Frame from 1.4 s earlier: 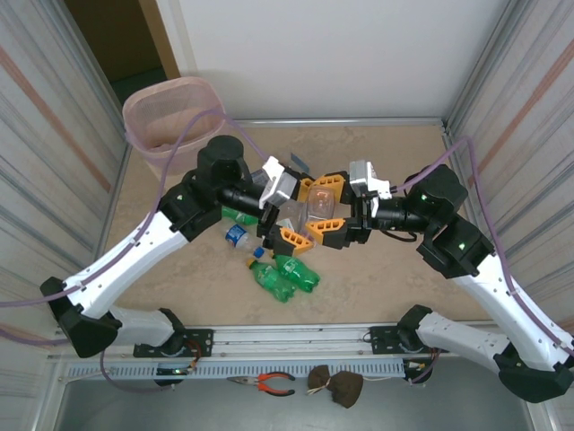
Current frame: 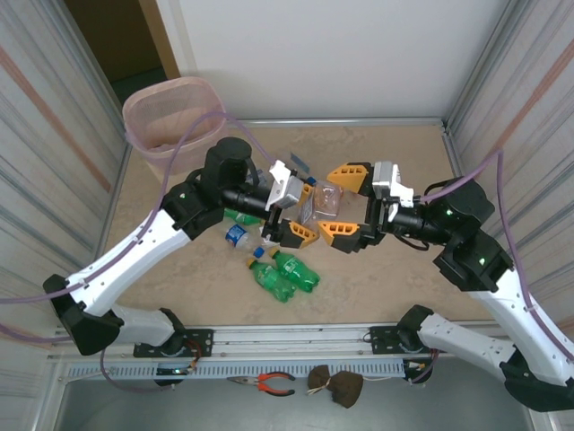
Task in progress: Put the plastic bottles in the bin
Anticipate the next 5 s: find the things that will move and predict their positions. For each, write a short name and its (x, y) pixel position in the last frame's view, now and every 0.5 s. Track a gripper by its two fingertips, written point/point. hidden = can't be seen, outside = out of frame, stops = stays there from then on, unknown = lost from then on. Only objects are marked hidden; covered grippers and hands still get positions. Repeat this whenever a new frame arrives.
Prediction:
clear square bottle with white label: (320, 207) (268, 171) (217, 135) (165, 99) (176, 133) hidden hidden hidden (180, 138) hidden hidden
robot's left gripper: (325, 209)/(318, 237) (269, 149)/(280, 172) (185, 90)/(206, 97) (157, 105)/(177, 99) (169, 149)/(187, 141) (177, 157)/(195, 150) (177, 160)/(200, 149) (173, 141)/(198, 129) (168, 126)/(193, 114) (176, 138)/(199, 129) (179, 159)/(201, 153)
robot's right gripper: (320, 220)/(330, 178) (330, 218)/(344, 177) (327, 216)/(342, 177) (342, 222)/(358, 180) (342, 225)/(358, 186) (344, 225)/(361, 186) (338, 216)/(359, 181) (334, 184)/(363, 169) (345, 169)/(371, 176) (351, 169)/(368, 191) (342, 173)/(350, 200)

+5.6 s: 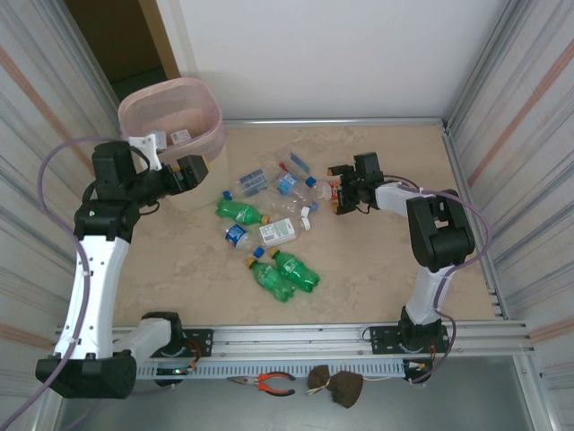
clear bottle with orange cap: (335, 190) (335, 189) (340, 185) (344, 162) (339, 172) (331, 190) (323, 204) (320, 207) (320, 207) (317, 207) (311, 203)
robot's left gripper: (186, 170)/(207, 164) (188, 174)/(209, 168) (196, 172)/(217, 167) (219, 162)/(239, 163) (236, 153)/(254, 161) (285, 168)/(289, 193) (320, 179)/(318, 211) (334, 192)/(330, 218) (335, 195)/(330, 217) (333, 196)/(328, 218) (327, 189)/(325, 213)
robot's right gripper: (329, 176)/(333, 202) (328, 176)/(330, 196) (333, 175)/(336, 191) (336, 157)/(346, 166) (327, 181)/(338, 175) (324, 206)/(333, 191) (317, 219)/(323, 201) (314, 221)/(320, 202) (313, 220)/(319, 201) (311, 223)/(319, 200) (316, 223)/(328, 195)

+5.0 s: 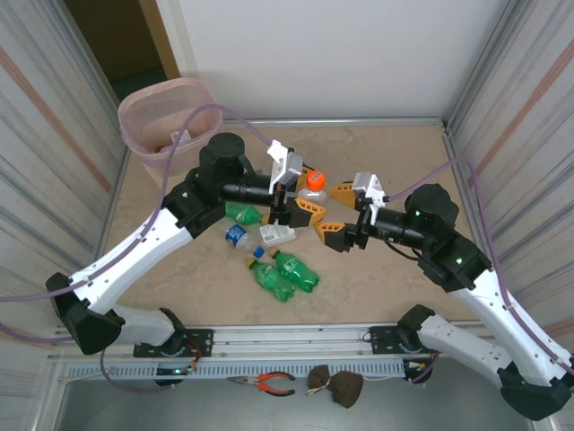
clear bottle with orange cap: (311, 203) (274, 162) (198, 120) (170, 121) (161, 131) (175, 134) (178, 139) stops
robot's left gripper: (326, 189)/(325, 212) (281, 146)/(291, 165) (197, 100)/(215, 109) (147, 105)/(165, 101) (159, 132)/(175, 125) (182, 153)/(198, 148) (180, 157)/(201, 151) (173, 138)/(196, 131) (165, 127)/(189, 121) (167, 143)/(191, 140) (167, 150)/(192, 149)
robot's right gripper: (316, 223)/(328, 194) (321, 223)/(334, 195) (321, 224)/(334, 196) (322, 223)/(336, 195) (326, 224)/(340, 196) (325, 226)/(340, 199) (327, 226)/(343, 199) (318, 213)/(337, 187) (310, 184)/(330, 167) (293, 167)/(310, 154) (287, 154)/(302, 143)

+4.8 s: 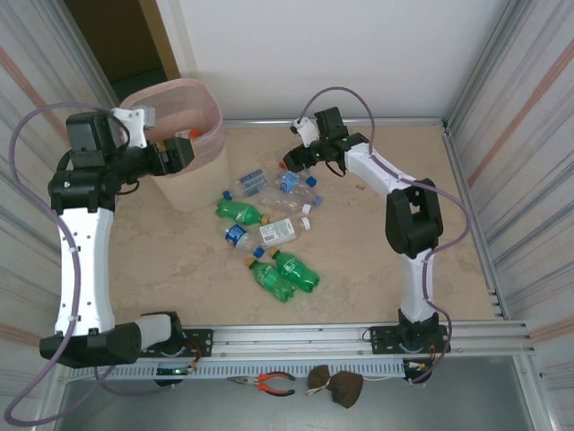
clear bottle with red and blue label: (295, 166) (296, 166) (296, 166) (297, 165) (301, 163) (314, 161) (331, 154) (336, 147) (328, 147) (317, 150) (310, 168)
robot's left gripper: (169, 149)/(193, 147) (166, 153)/(191, 152) (171, 161)/(195, 159) (172, 163)/(196, 161) (173, 167)/(197, 164) (176, 167)/(198, 164) (200, 161)/(218, 162) (246, 145)/(258, 157) (270, 141)/(279, 160) (286, 137)/(292, 167) (311, 149)/(306, 189)
robot's right gripper: (287, 160)/(303, 149) (284, 151)/(298, 141) (283, 160)/(296, 151) (287, 164)/(301, 154) (293, 166)/(306, 157) (305, 169)/(316, 162) (329, 162)/(341, 155) (327, 155)/(340, 149) (313, 153)/(324, 144) (311, 167)/(319, 148) (305, 193)/(308, 167)

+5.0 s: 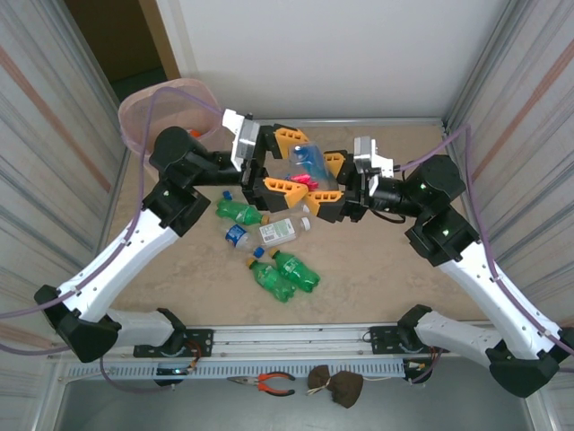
clear bottle with red and blue label: (310, 168) (305, 176) (308, 177) (297, 161) (265, 138) (226, 120) (187, 102) (188, 128) (192, 134) stops
robot's left gripper: (312, 149)/(306, 189) (321, 163)/(313, 197) (323, 166)/(316, 194) (319, 156)/(317, 181) (241, 92)/(254, 106) (173, 69)/(187, 70) (180, 87)/(192, 84) (199, 124)/(209, 120) (202, 127)/(214, 124) (193, 120)/(210, 114) (183, 101)/(200, 96)
robot's right gripper: (305, 193)/(308, 167) (299, 202)/(302, 175) (300, 201)/(304, 172) (304, 206)/(315, 169) (317, 207)/(335, 171) (312, 205)/(329, 171) (313, 205)/(331, 170) (314, 205)/(331, 170) (317, 206)/(335, 171) (318, 205)/(337, 171) (306, 202)/(326, 173)

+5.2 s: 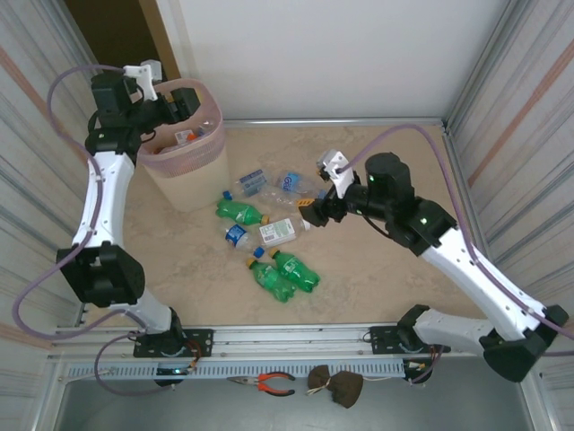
clear water bottle with light blue label: (298, 185) (298, 185) (298, 185) (298, 185) (298, 185) (301, 183) (312, 168) (315, 140) (305, 125) (294, 124) (294, 124)
robot's left gripper: (182, 98)/(199, 95) (189, 134)/(204, 133) (194, 149)/(208, 149) (197, 154)/(211, 153) (198, 157)/(212, 155) (205, 156)/(218, 156) (221, 155)/(234, 156) (253, 137)/(267, 142) (276, 123)/(292, 133) (286, 116)/(301, 126) (287, 111)/(301, 120)
robot's right gripper: (299, 200)/(318, 174) (306, 187)/(321, 171) (320, 185)/(329, 173) (317, 193)/(323, 180) (318, 201)/(322, 191) (321, 200)/(323, 193) (329, 190)/(333, 184) (330, 169)/(336, 161) (312, 155)/(320, 147) (301, 161)/(309, 152) (303, 160)/(311, 151)

